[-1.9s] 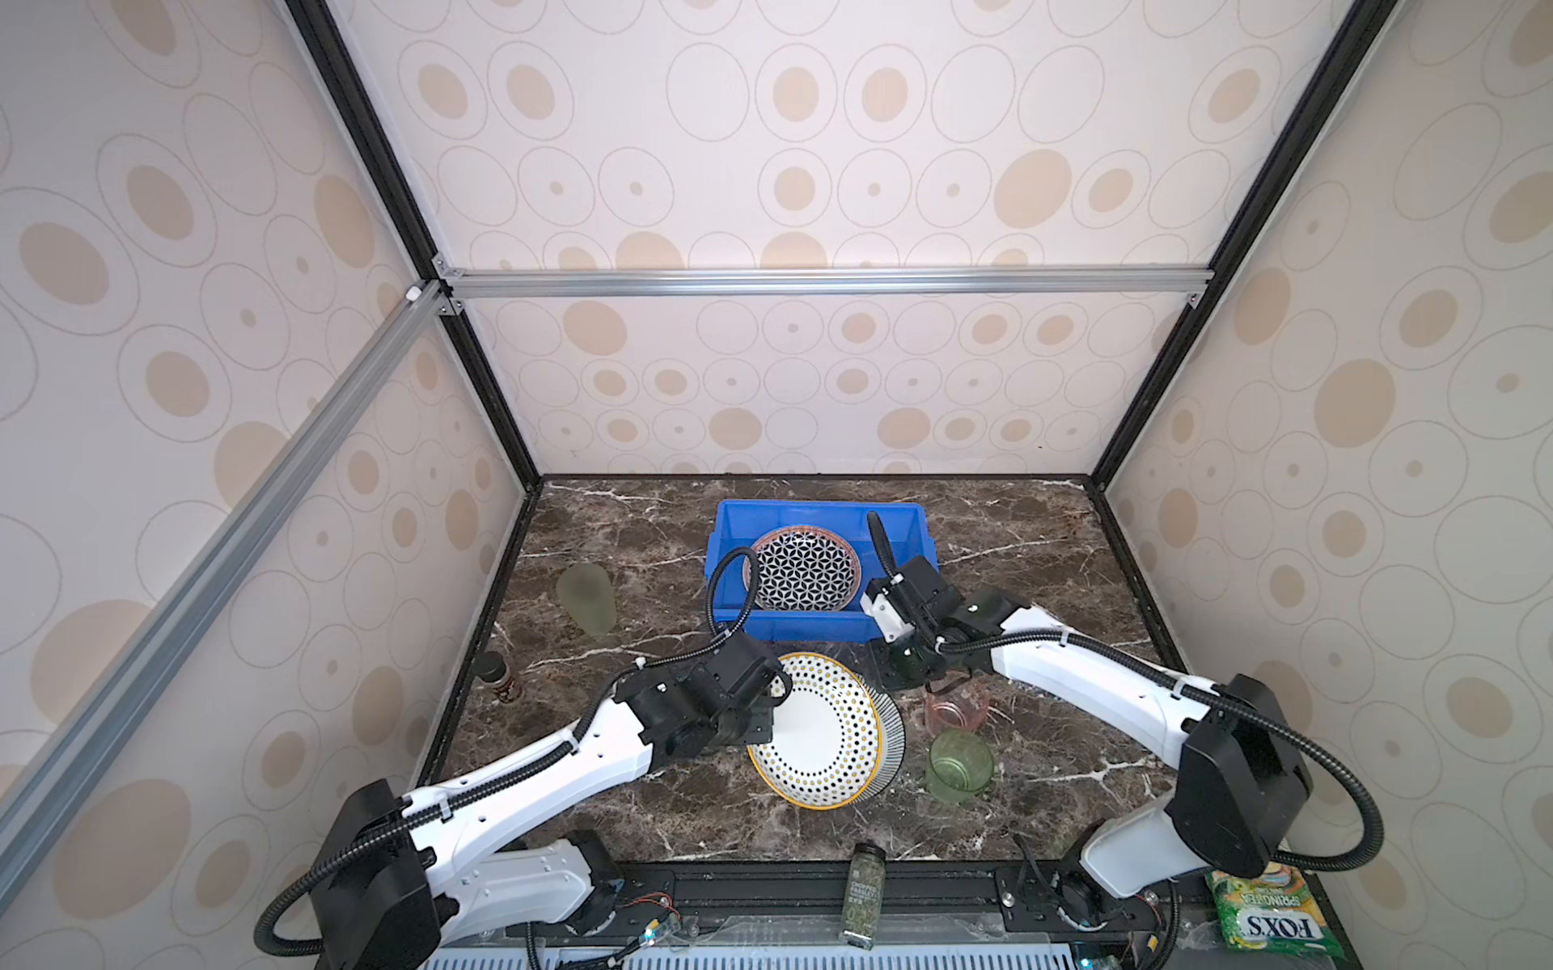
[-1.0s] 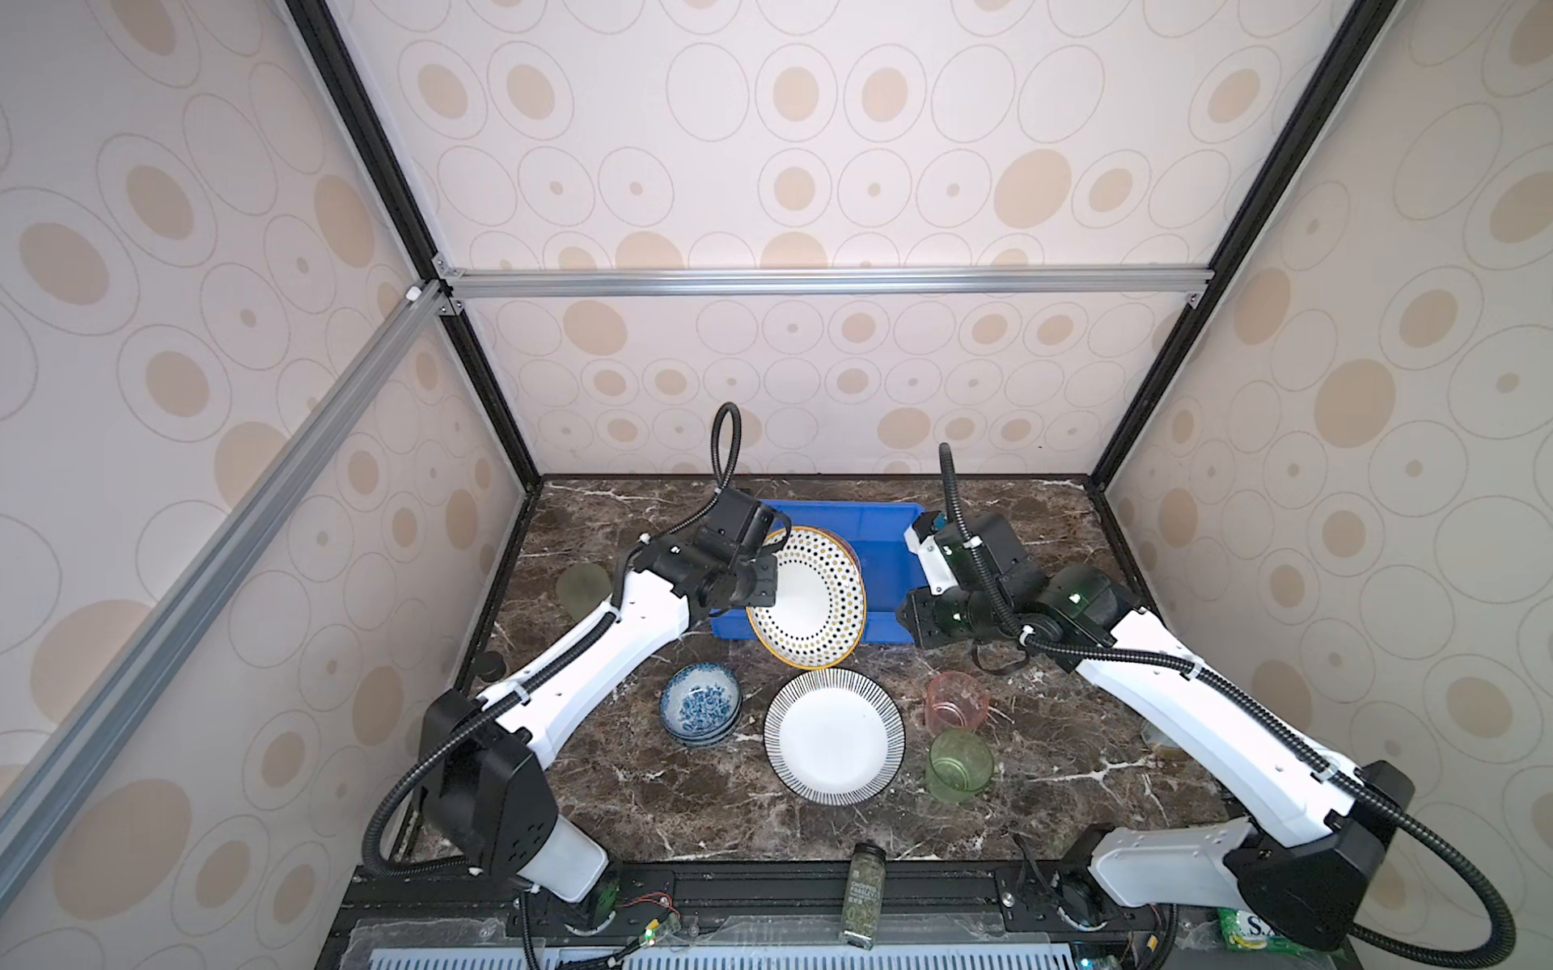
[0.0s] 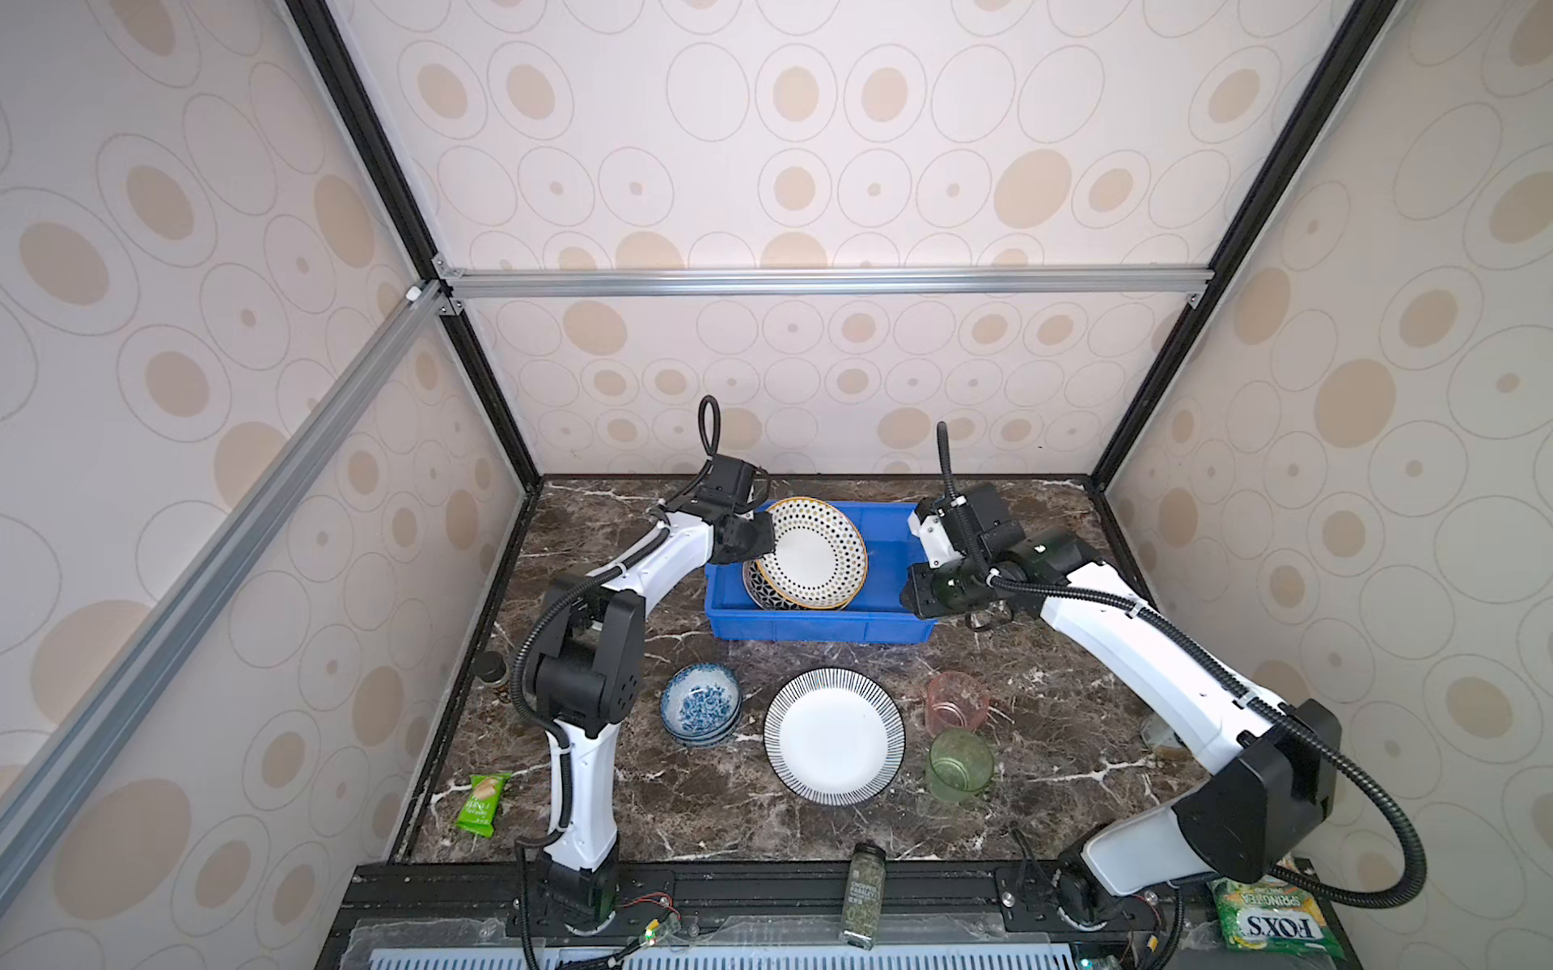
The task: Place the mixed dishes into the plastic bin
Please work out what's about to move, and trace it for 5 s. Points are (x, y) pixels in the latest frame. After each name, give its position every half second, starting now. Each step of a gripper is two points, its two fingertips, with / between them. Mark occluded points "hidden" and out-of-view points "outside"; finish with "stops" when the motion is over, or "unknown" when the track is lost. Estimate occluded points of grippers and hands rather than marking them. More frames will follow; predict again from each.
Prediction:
robot's left gripper: (760, 542)/(762, 542) (760, 550)/(762, 549) (756, 555)/(759, 554) (744, 559)/(747, 558) (739, 560)/(750, 557) (738, 561)/(752, 557) (712, 527)/(735, 524) (729, 636)/(750, 638) (751, 723)/(777, 726) (741, 779)/(772, 773) (761, 776)/(791, 766)
robot's right gripper: (900, 594)/(913, 593) (891, 596)/(904, 595) (882, 598)/(896, 598) (882, 604)/(897, 604) (880, 605)/(895, 605) (879, 609)/(898, 610) (863, 640)/(893, 636) (866, 680)/(897, 678) (860, 685)/(893, 682) (859, 670)/(892, 667) (865, 670)/(898, 665)

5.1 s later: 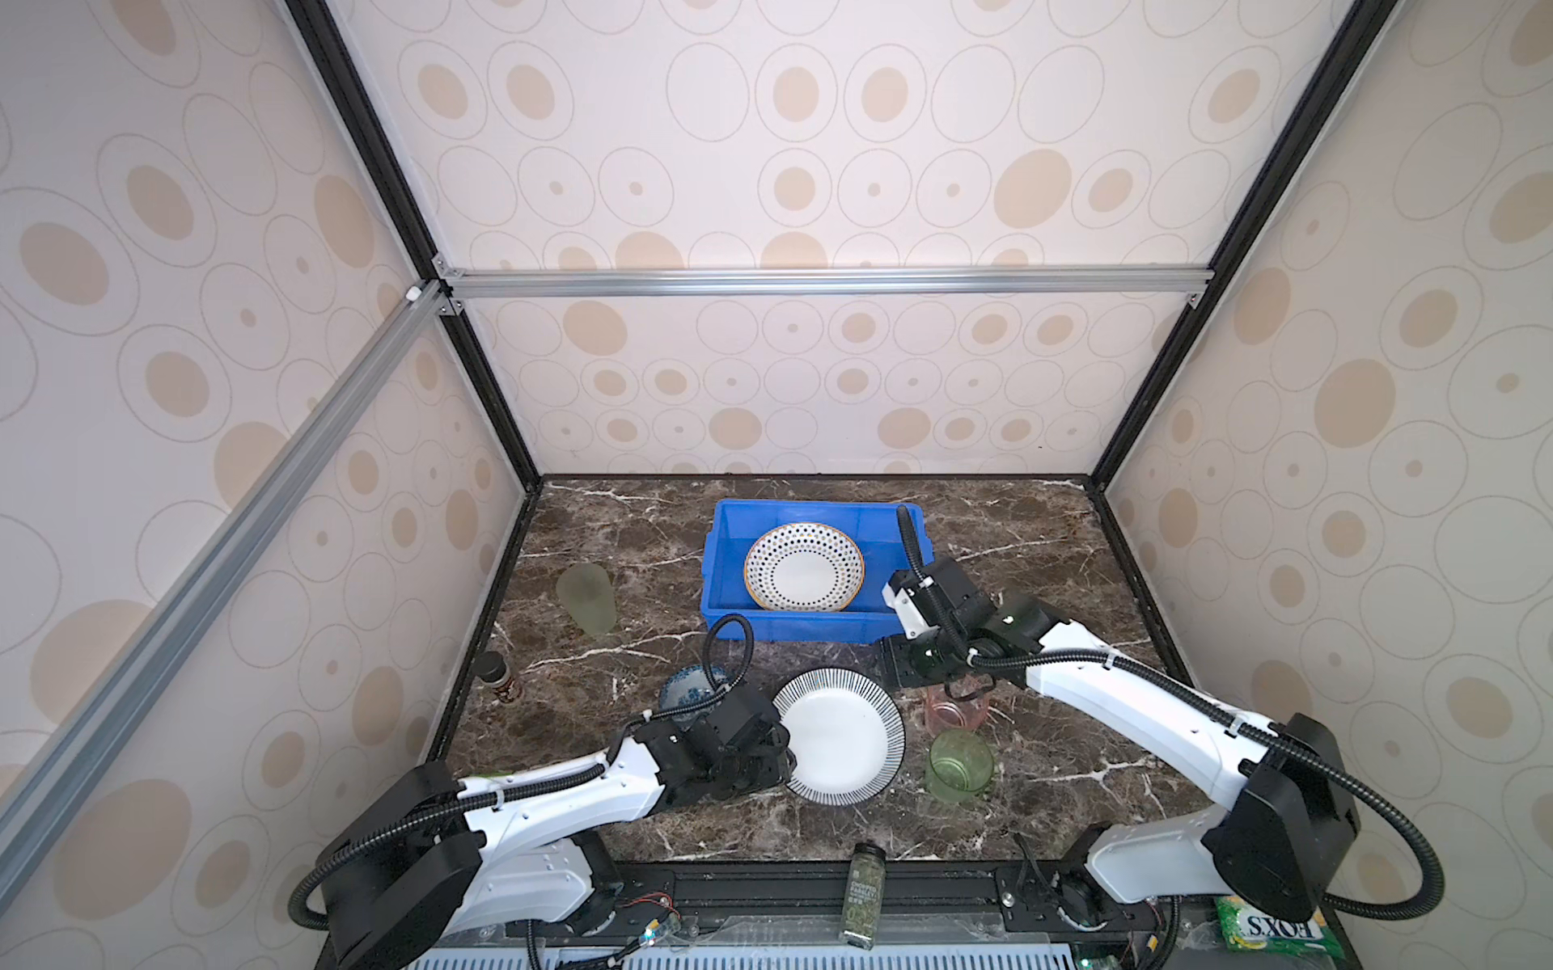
white plate with striped rim: (835, 735) (837, 735) (861, 737) (852, 735) (815, 715) (800, 659) (776, 586) (781, 553) (796, 548) stops
robot's left gripper: (765, 772)/(794, 763) (777, 769)/(792, 765) (801, 749)/(803, 748) (787, 737)/(789, 736) (752, 708)/(755, 708) (740, 646)/(743, 646) (710, 579)/(712, 579) (716, 545)/(719, 544) (746, 545)/(748, 544) stops
robot's right gripper: (865, 669)/(898, 664) (869, 670)/(901, 665) (874, 671)/(907, 666) (875, 673)/(908, 668) (886, 660)/(920, 654) (894, 650)/(929, 644) (897, 635)/(936, 629) (889, 623)/(926, 617) (888, 618)/(925, 613) (878, 612)/(914, 608) (874, 612)/(910, 608)

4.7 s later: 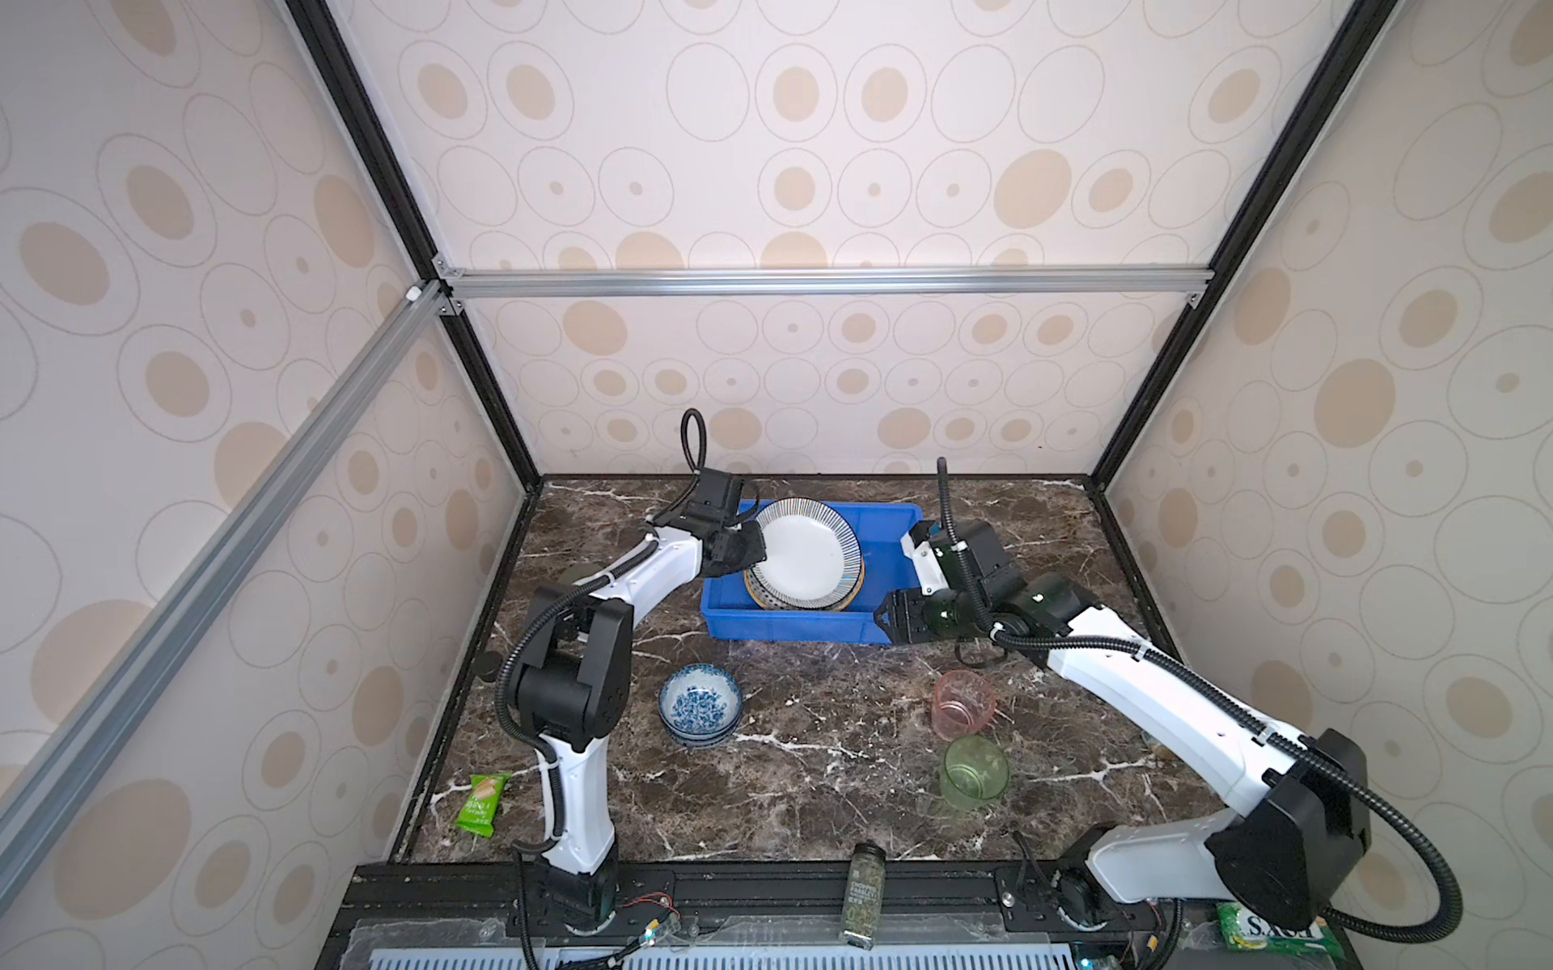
robot's left gripper: (751, 551)/(753, 551) (754, 559)/(756, 558) (758, 568)/(760, 568) (755, 569)/(760, 567) (746, 566)/(756, 562) (731, 564)/(744, 560) (727, 562)/(740, 560) (704, 532)/(723, 530) (654, 635)/(676, 634) (644, 697)/(668, 695) (659, 710)/(669, 709)
robot's right gripper: (875, 613)/(910, 608) (877, 618)/(912, 614) (881, 616)/(916, 614) (883, 618)/(919, 615) (883, 619)/(919, 616) (879, 623)/(914, 621) (877, 625)/(912, 622) (859, 641)/(892, 638) (804, 665)/(835, 659) (769, 682)/(799, 677) (742, 685)/(770, 681)

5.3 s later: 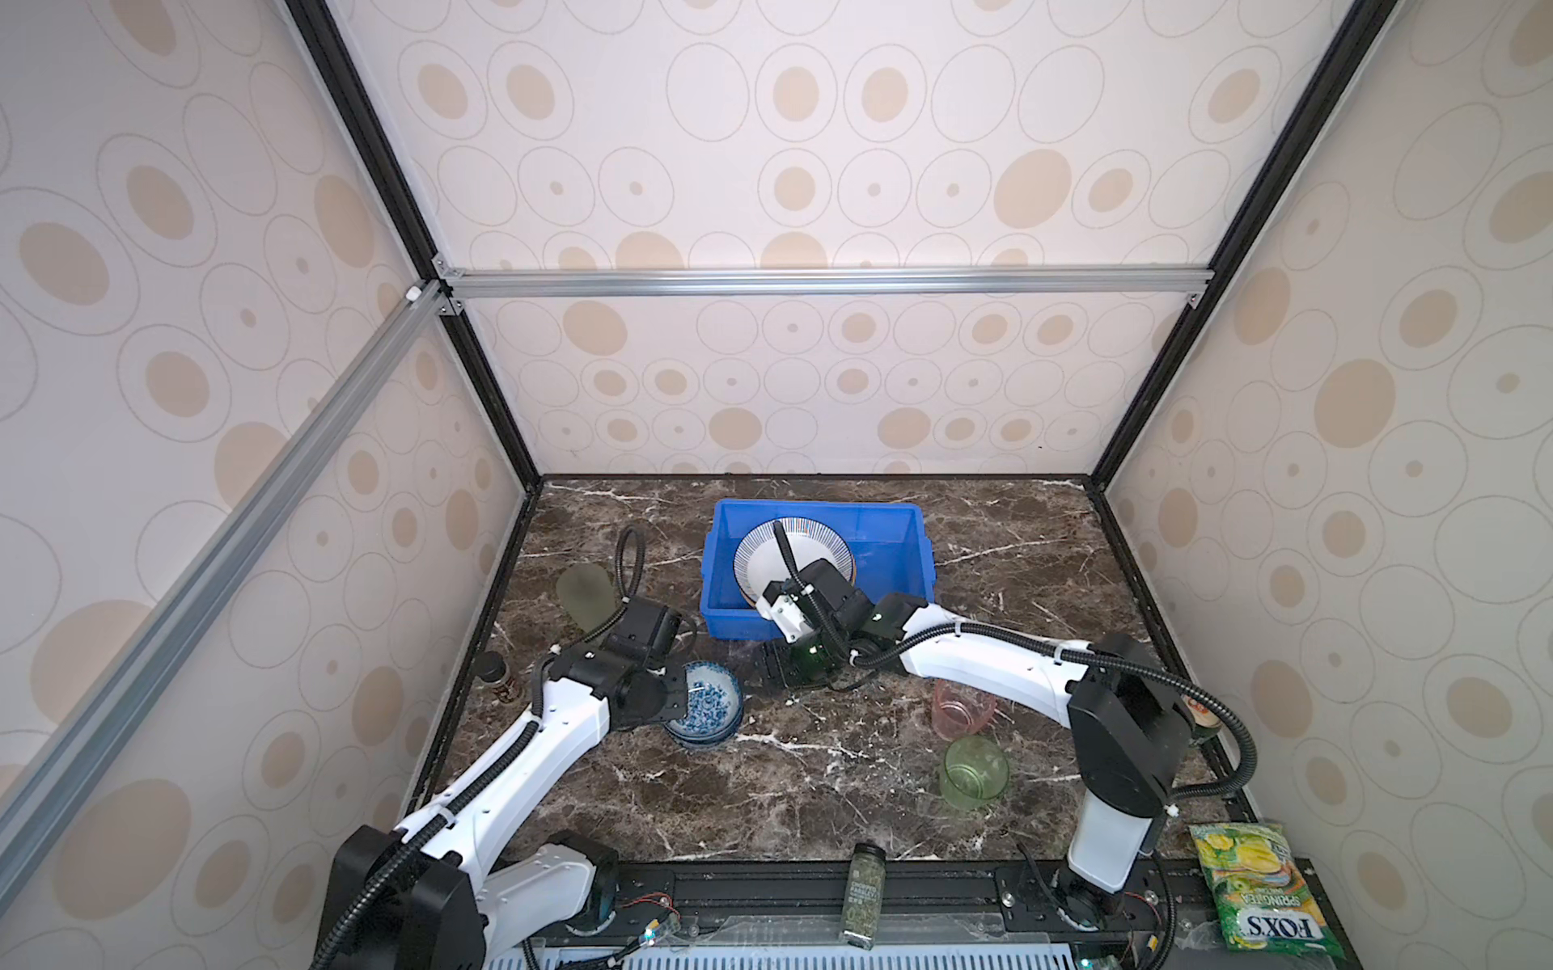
blue floral bowl: (704, 698) (701, 693) (701, 691) (701, 691) (701, 691) (705, 691) (705, 685) (704, 675) (699, 642) (746, 609) (772, 565)
robot's left gripper: (662, 703)/(666, 703) (661, 693)/(665, 693) (662, 692)/(665, 691) (662, 695)/(665, 695) (663, 695)/(667, 694) (667, 687)/(680, 685) (667, 680)/(686, 677) (648, 670)/(670, 665) (634, 646)/(656, 639) (625, 621)/(647, 612) (648, 631)/(668, 623)
robot's right gripper: (737, 685)/(765, 681) (733, 690)/(760, 686) (721, 693)/(745, 690) (720, 690)/(731, 689) (728, 687)/(731, 687) (733, 686)/(734, 685) (733, 688)/(734, 688) (733, 673)/(735, 673) (729, 633)/(731, 632) (775, 605)/(776, 605) (803, 555)/(804, 555)

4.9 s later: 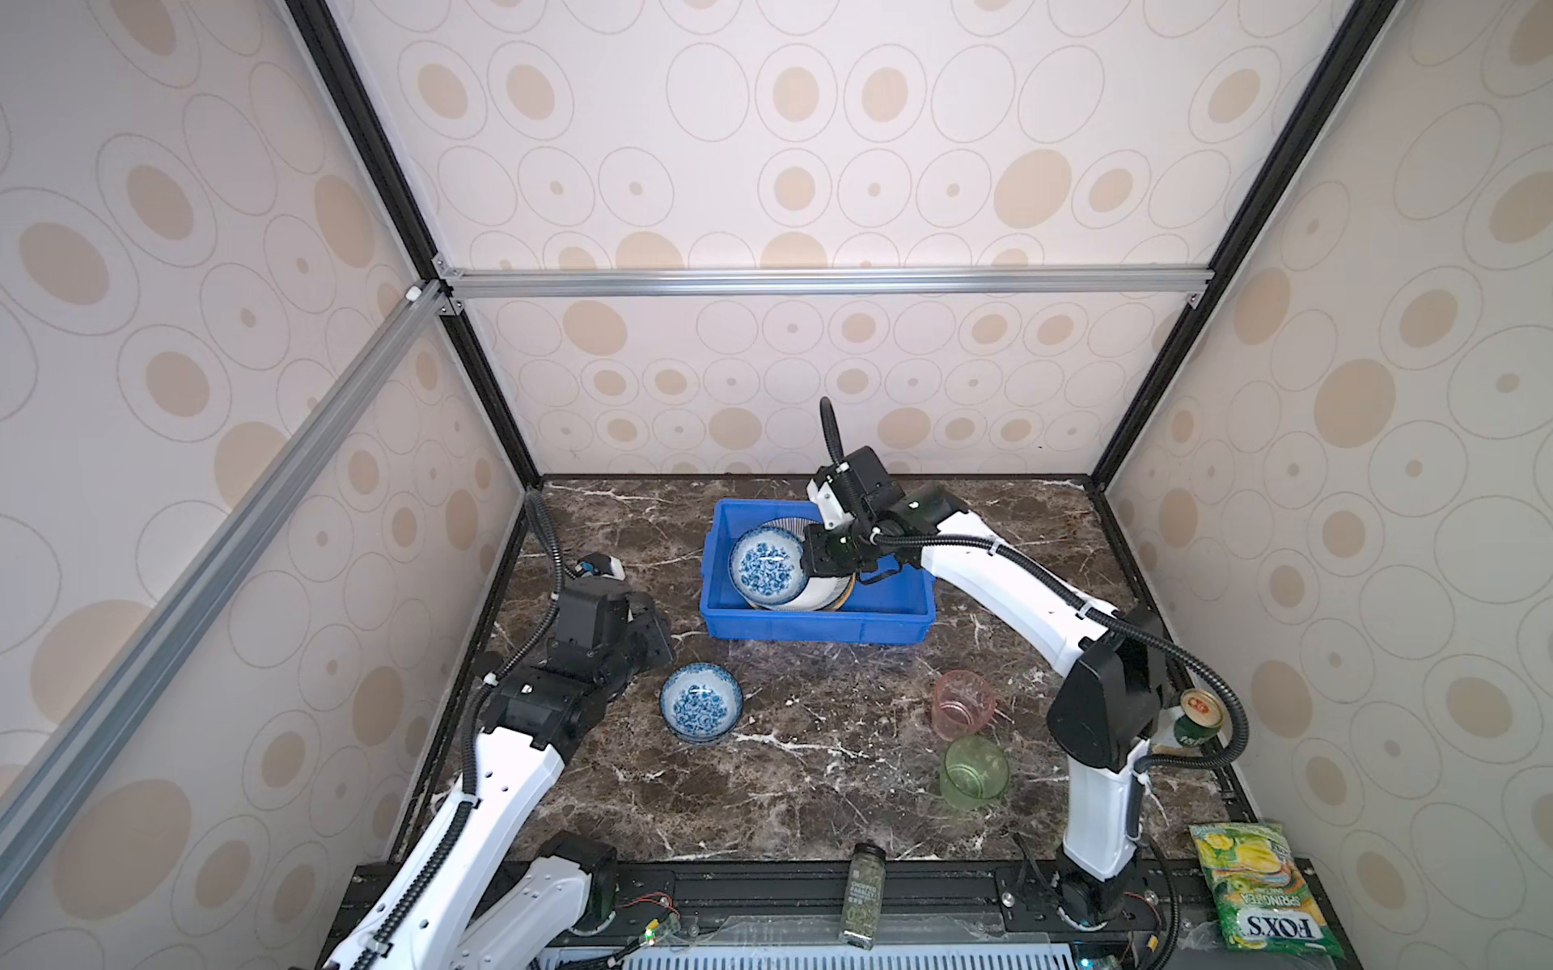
blue floral bowl: (772, 565) (776, 565) (796, 550) stops
robot's left gripper: (645, 628)/(665, 620) (649, 637)/(670, 630) (655, 645)/(676, 637) (658, 644)/(681, 637) (659, 644)/(681, 637) (660, 645)/(682, 638) (660, 647)/(682, 640) (656, 671)/(680, 664) (653, 691)/(678, 685) stops
robot's right gripper: (800, 559)/(801, 559) (808, 558)/(808, 558) (827, 546)/(828, 547) (823, 538)/(824, 539) (820, 550)/(820, 550) (819, 550)/(820, 551) (811, 547)/(822, 551) (807, 538)/(833, 547) (818, 539)/(844, 549) (821, 550)/(847, 559) (821, 560)/(846, 569)

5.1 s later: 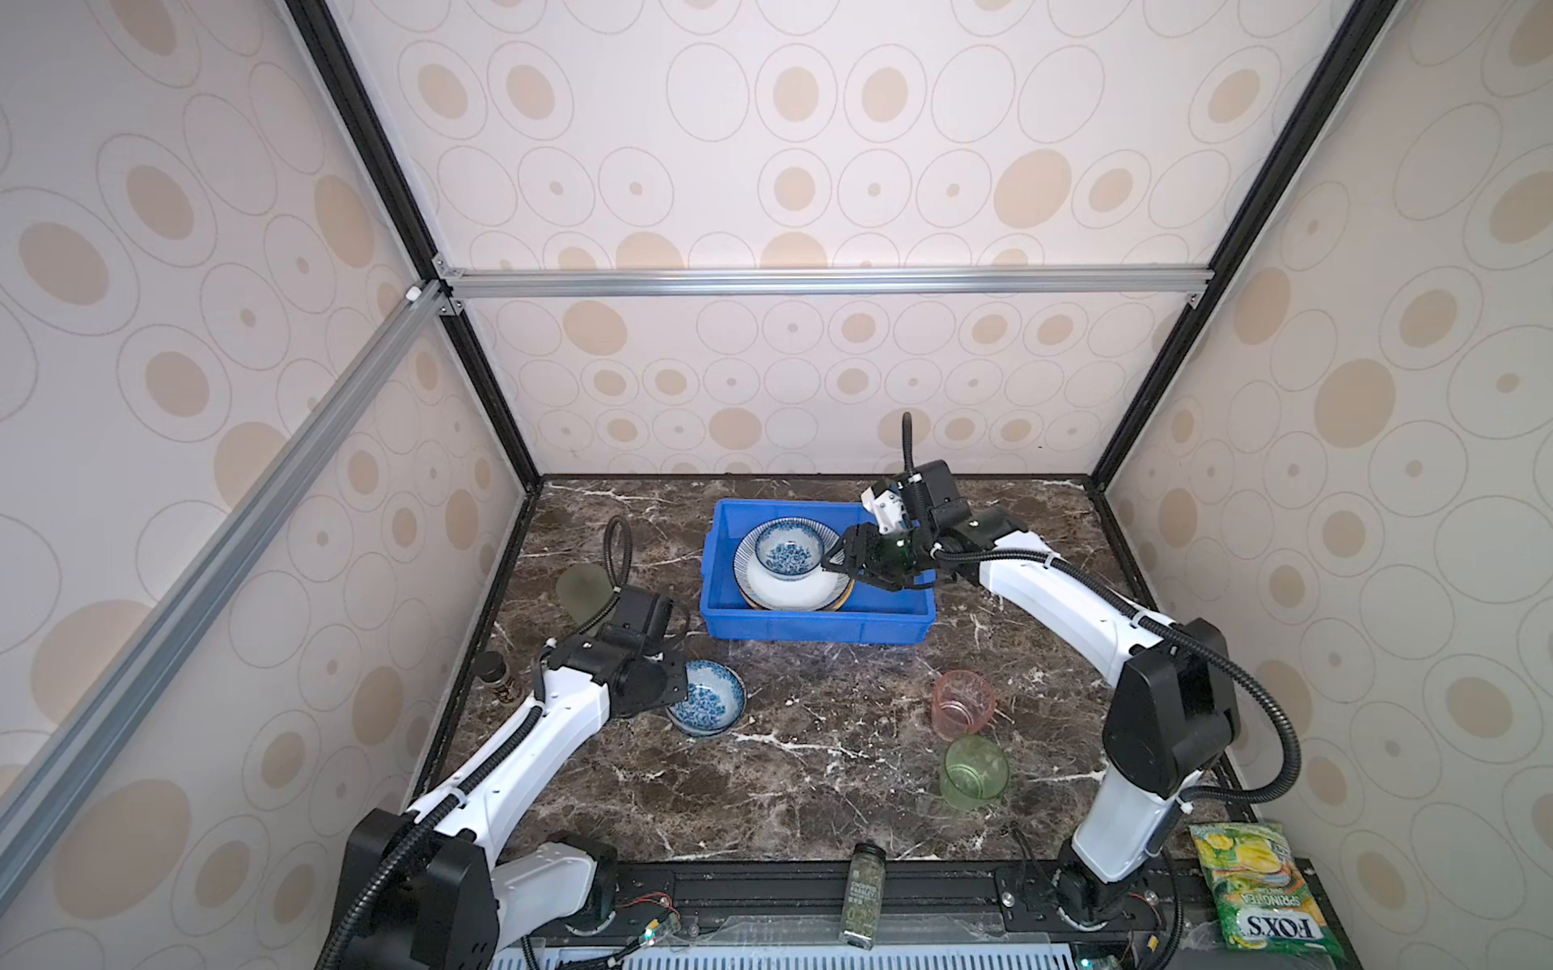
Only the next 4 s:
blue floral bowl: (706, 698) (706, 696) (706, 696) (706, 694) (713, 689) (713, 689) (716, 684) (721, 658) (735, 610)
robot's left gripper: (662, 688)/(668, 687) (662, 695)/(676, 692) (667, 696)/(676, 695) (669, 694)/(678, 694) (676, 685)/(679, 685) (675, 685)/(677, 685) (677, 680)/(679, 680) (680, 659)/(683, 659) (693, 595)/(695, 595)

